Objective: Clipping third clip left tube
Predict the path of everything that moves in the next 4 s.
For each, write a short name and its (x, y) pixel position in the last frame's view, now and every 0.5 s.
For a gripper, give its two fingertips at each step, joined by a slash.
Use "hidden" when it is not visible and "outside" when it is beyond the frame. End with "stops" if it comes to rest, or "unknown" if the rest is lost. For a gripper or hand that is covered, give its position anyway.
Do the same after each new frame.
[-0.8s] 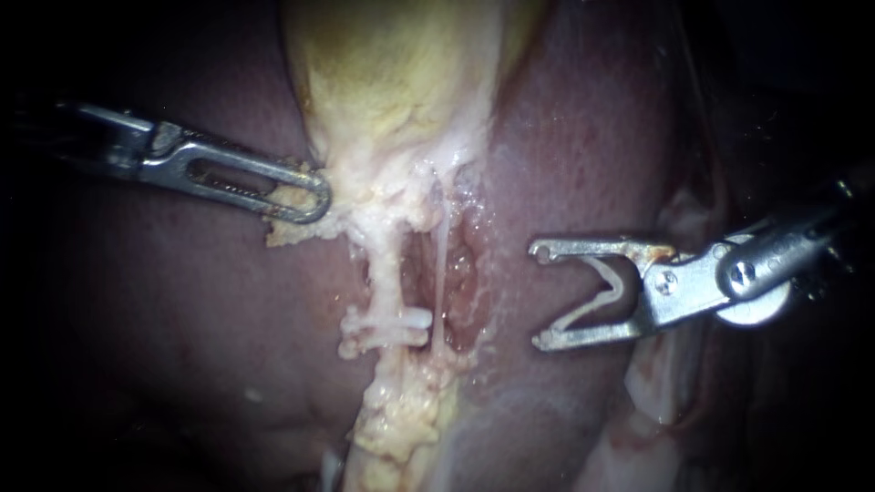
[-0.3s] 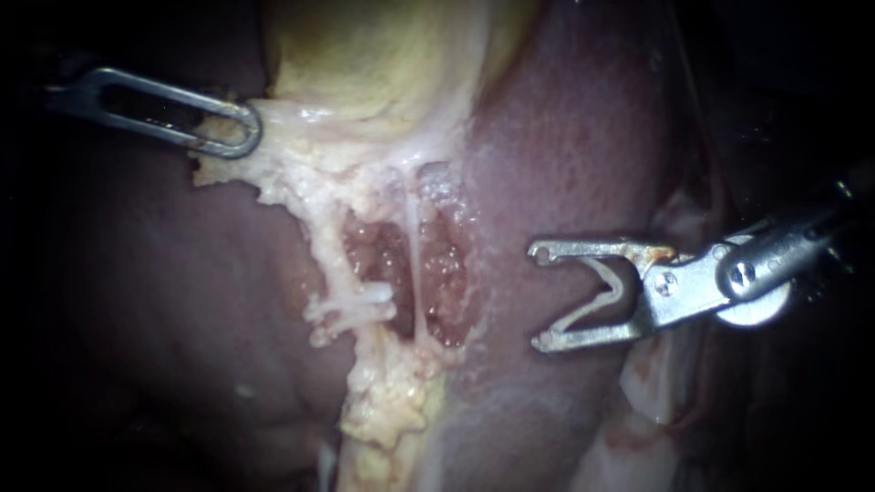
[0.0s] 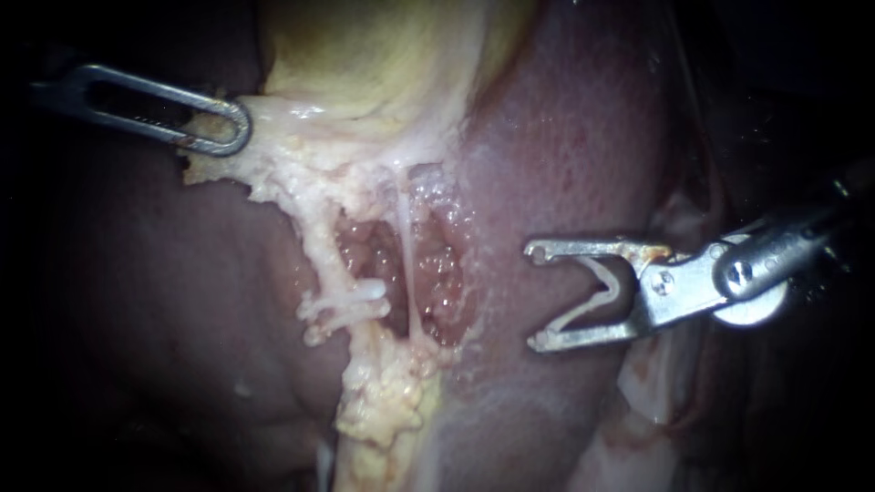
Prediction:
white surgical clip: (582, 294) (482, 287) (448, 285) (425, 277) (365, 273) (342, 265) (331, 257) (324, 256) (317, 256)
left gripper: (249, 130)/(243, 138) (253, 133)/(248, 141) (254, 134)/(249, 142) (257, 136)/(251, 144) (257, 138)/(252, 146) (258, 139)/(253, 147) stops
right gripper: (526, 250)/(529, 343) (431, 247)/(424, 333) (401, 250)/(393, 326) (378, 245)/(372, 318) (320, 239)/(312, 317) (292, 232)/(285, 307) (273, 224)/(269, 295) (267, 235)/(264, 279) (260, 246)/(258, 262)

